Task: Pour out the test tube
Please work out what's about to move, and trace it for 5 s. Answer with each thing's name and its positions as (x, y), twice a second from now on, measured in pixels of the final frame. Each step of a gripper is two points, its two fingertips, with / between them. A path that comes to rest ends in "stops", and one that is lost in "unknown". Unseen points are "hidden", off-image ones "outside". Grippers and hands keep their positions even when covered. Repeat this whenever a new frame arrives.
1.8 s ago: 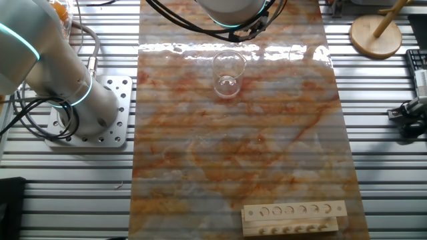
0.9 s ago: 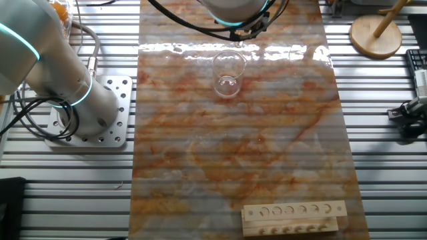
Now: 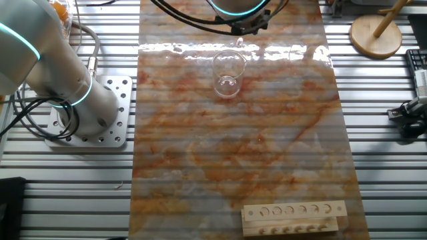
gripper: (241, 25)/(246, 26) (241, 24)/(246, 25) (241, 23)/(246, 24) (242, 26)/(247, 27) (243, 25)/(248, 26) (246, 21)/(251, 22) (246, 21)/(251, 22) (247, 20)/(252, 20) (246, 18)/(252, 19) stops

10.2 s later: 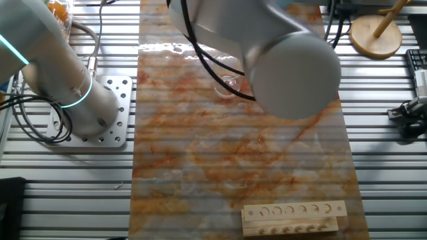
clear glass test tube: hidden hidden hidden (244, 31) hidden (247, 19) (249, 18) (250, 18) (252, 21) (252, 30) (258, 52)
gripper: (245, 14)/(250, 15) (243, 16)/(248, 16) (244, 16)/(249, 16) (242, 9)/(248, 10) (246, 7)/(251, 8) (245, 7)/(250, 9) (245, 7)/(250, 8) (247, 10)/(252, 11) (247, 17)/(253, 17) (248, 28)/(254, 28) (253, 51)/(260, 51)

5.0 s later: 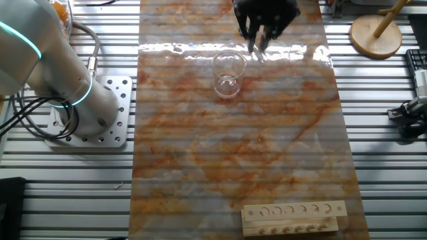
clear glass test tube: (258, 52) (261, 65) (262, 67) (261, 65) (264, 85) (277, 103) (279, 113) (278, 121) (277, 136) (276, 152) (284, 160)
gripper: (255, 55)/(261, 55) (258, 70)/(264, 70) (258, 70)/(265, 70) (257, 72)/(263, 72) (265, 91)/(271, 91) (279, 107)/(285, 106) (275, 123)/(281, 123) (274, 123)/(280, 123) (274, 124)/(280, 124) (274, 155)/(280, 155) (284, 165)/(291, 164)

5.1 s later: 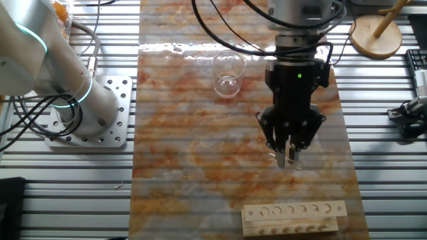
clear glass test tube: (286, 161) (292, 172) (293, 171) (295, 173) (302, 185) (315, 194) (311, 197) (307, 200) (303, 203) (301, 206) (289, 208)
gripper: (284, 165)/(291, 164) (289, 176)/(295, 175) (294, 173)/(300, 173) (293, 173)/(299, 173) (301, 195)/(308, 195) (314, 197)/(320, 197) (309, 199)/(316, 200) (305, 202)/(311, 203) (299, 206)/(306, 208) (298, 206)/(305, 209) (287, 208)/(293, 211)

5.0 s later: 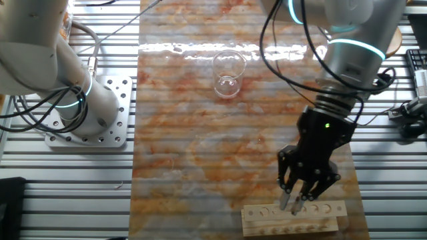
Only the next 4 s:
clear glass test tube: (289, 208) (284, 205) (278, 205) (276, 206) (275, 207) stops
gripper: (287, 208)/(293, 211) (280, 204)/(286, 207) (275, 205)/(281, 207) (273, 205)/(279, 208) stops

